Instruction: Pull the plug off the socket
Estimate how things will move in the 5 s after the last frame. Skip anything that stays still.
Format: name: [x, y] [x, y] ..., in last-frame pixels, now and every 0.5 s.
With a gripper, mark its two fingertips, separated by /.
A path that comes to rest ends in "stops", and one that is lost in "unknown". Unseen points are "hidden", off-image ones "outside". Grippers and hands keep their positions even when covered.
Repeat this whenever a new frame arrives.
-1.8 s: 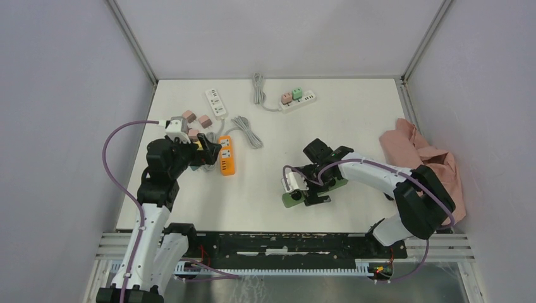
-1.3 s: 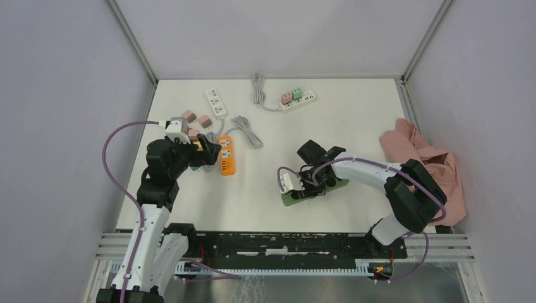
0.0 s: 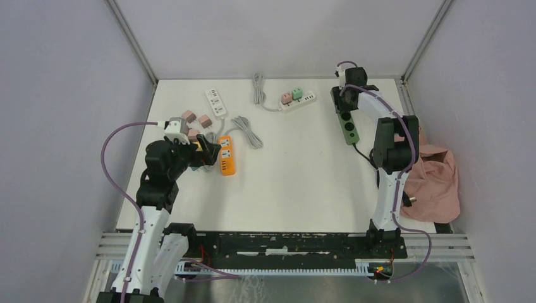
robot's right gripper: [339, 110]/[350, 108] [338, 113]/[352, 111] [333, 108]/[348, 104] [319, 101]/[329, 95] [300, 101]/[309, 92] [290, 108]/[299, 98] [286, 105]/[296, 95] [285, 103]/[296, 94] [283, 103]/[296, 94] [280, 100]/[295, 90] [278, 97]/[293, 88]

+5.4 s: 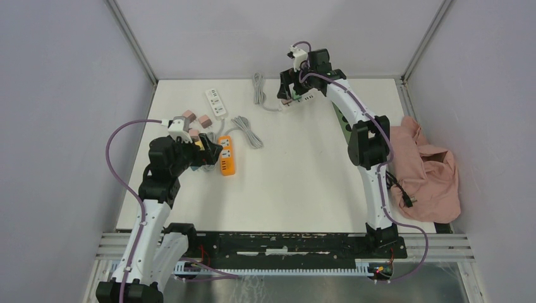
white power strip: [297, 101] [297, 101] [296, 102] [294, 115] [290, 128] [287, 134] [288, 134] [293, 142] [314, 179] stops
green plug: [297, 95] [297, 95] [296, 95] [294, 108] [290, 120] [287, 126] [288, 126] [293, 133] [313, 171] [314, 177] [314, 177]
pink plug: [286, 100] [286, 100] [285, 100] [282, 109] [278, 118] [276, 121] [276, 122] [282, 129] [300, 170] [302, 177] [302, 177]
robot's left gripper: [200, 146]/[221, 147] [200, 147]/[221, 147] [201, 148]/[221, 147] [200, 148]/[221, 147] [199, 147]/[220, 146] [200, 147]/[220, 146] [199, 146]/[220, 146] [199, 146]/[220, 146] [209, 146]/[228, 149] [244, 151]/[256, 163] [266, 168]/[277, 182]
robot's right gripper: [278, 96]/[293, 88] [281, 92]/[298, 86] [283, 91]/[302, 89] [281, 97]/[292, 95] [287, 126]/[298, 122] [290, 125]/[296, 108] [285, 128]/[289, 117] [291, 132]/[292, 128] [312, 172]/[311, 167] [314, 182]/[311, 170] [315, 182]/[312, 165]

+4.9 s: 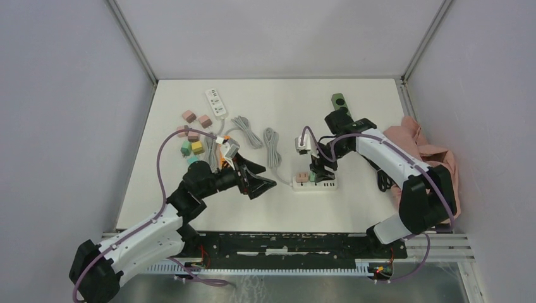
robot's left gripper: [265, 168]/[275, 181] [263, 160]/[276, 176] [269, 167]/[281, 182] [273, 163]/[284, 181] [288, 159]/[294, 177] [296, 170]/[299, 186] [303, 172]/[305, 182] [303, 176]/[305, 181] [303, 178]/[304, 184] stops
robot's right gripper: [315, 181]/[313, 164] [317, 183]/[313, 165] [318, 187]/[312, 168] [318, 188]/[313, 169] [319, 188]/[314, 169] [320, 187]/[315, 168] [321, 187]/[319, 169] [316, 182]/[314, 167] [312, 183]/[311, 176] stops

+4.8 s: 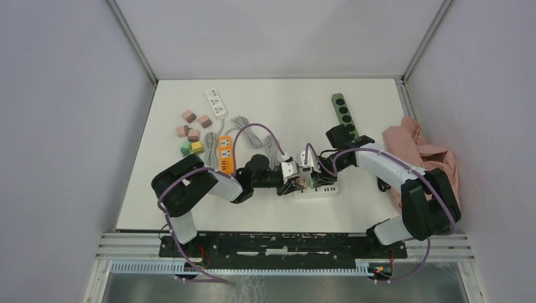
green plug: [316, 182] [316, 182] [315, 181] [315, 179] [316, 177] [319, 176] [313, 172] [309, 168] [309, 167] hidden hidden
robot's left gripper: [303, 181]/[304, 187] [303, 183]/[305, 189] [303, 181]/[304, 187] [303, 181]/[304, 187] [300, 176]/[305, 190] [281, 166]/[293, 181] [260, 168]/[273, 177] [268, 162]/[285, 166] [282, 173]/[302, 183] [298, 160]/[320, 169] [303, 162]/[314, 167]
robot's right gripper: [313, 186]/[311, 179] [314, 188]/[312, 182] [315, 186]/[313, 179] [316, 181]/[315, 174] [317, 178]/[315, 172] [321, 180]/[319, 174] [310, 168]/[311, 165] [308, 163]/[309, 163] stops

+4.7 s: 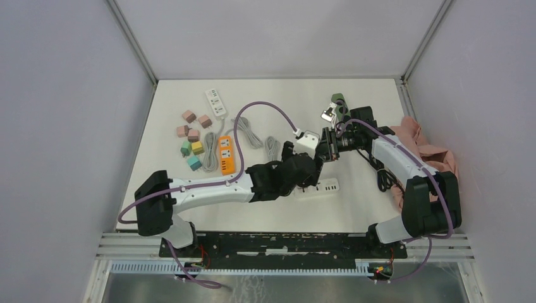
robot's left gripper: [298, 159]/[318, 167] [303, 162]/[314, 167] [267, 170]/[278, 174] [223, 171]/[232, 167] [209, 179]/[216, 172] [205, 186]/[214, 175] [205, 181]/[217, 166] [234, 168]/[244, 163] [258, 172]/[265, 177] [273, 180]/[281, 191] [271, 181]/[280, 195]
robot's right gripper: [306, 161]/[308, 162] [306, 162]/[308, 162] [308, 166]/[310, 164] [308, 167]/[312, 163] [309, 166]/[313, 163] [309, 166]/[313, 163] [309, 166]/[314, 163] [310, 167]/[315, 163] [310, 168]/[315, 163] [310, 168]/[315, 163] [315, 177]/[317, 158]

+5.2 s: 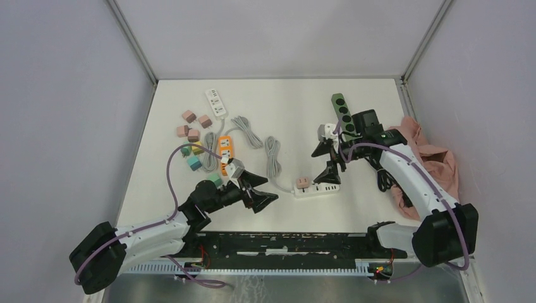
robot's left gripper: [268, 179]/[278, 194] [264, 178]/[276, 193] [266, 180]/[277, 196] [267, 181]/[276, 199] [271, 187]/[281, 208] [279, 185]/[288, 207] [293, 185]/[300, 207] [300, 185]/[306, 204] [302, 190]/[306, 202] stops
robot's right gripper: [314, 180]/[312, 156] [312, 194]/[307, 171] [303, 192]/[301, 178] [301, 189]/[300, 183] stops

